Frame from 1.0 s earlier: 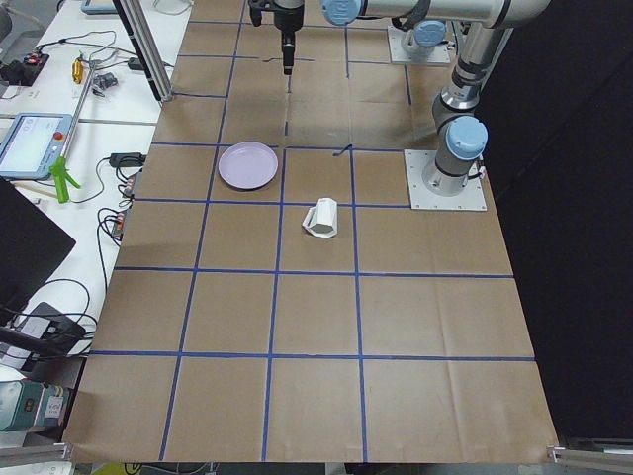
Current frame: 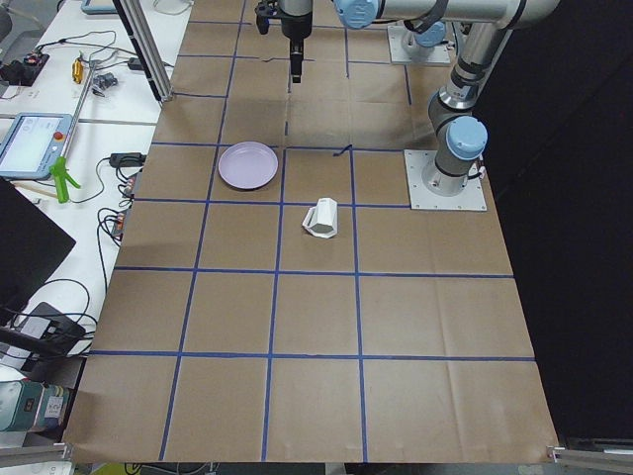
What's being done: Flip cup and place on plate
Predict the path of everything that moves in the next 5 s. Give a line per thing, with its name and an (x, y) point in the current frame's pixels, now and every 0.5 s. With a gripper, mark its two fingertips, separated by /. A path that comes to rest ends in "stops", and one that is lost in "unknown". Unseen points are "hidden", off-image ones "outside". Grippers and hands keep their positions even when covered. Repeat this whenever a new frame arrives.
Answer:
white faceted cup: (321, 218) (321, 218) (321, 218) (321, 218) (321, 218) hidden hidden hidden hidden hidden (249, 147)
black robot gripper: (297, 83)/(295, 75) (306, 117)/(300, 110) (316, 157)/(308, 151) (318, 209)/(309, 205) (318, 234)/(307, 232) (317, 235)/(307, 233) (316, 230)/(307, 229) (314, 224)/(309, 223) (305, 208)/(301, 207) (281, 179)/(277, 177) (258, 149)/(254, 146)

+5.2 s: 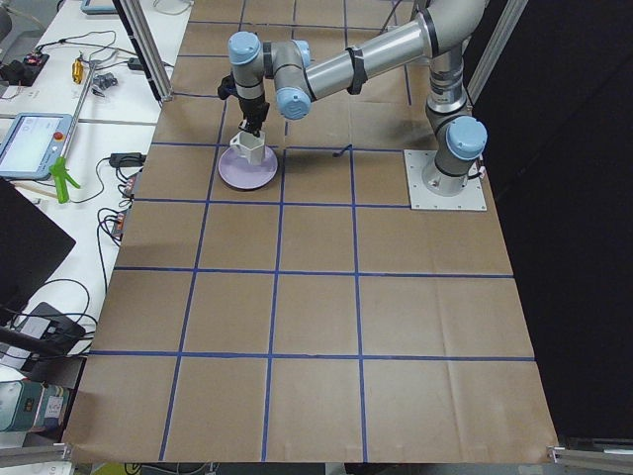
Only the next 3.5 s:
black robot gripper: (249, 138)/(245, 135) (250, 142)/(246, 139) (251, 145)/(246, 142) (252, 149)/(243, 143) (253, 140)/(243, 133) (262, 120)/(254, 113) (278, 100)/(272, 92) (294, 81)/(290, 73)

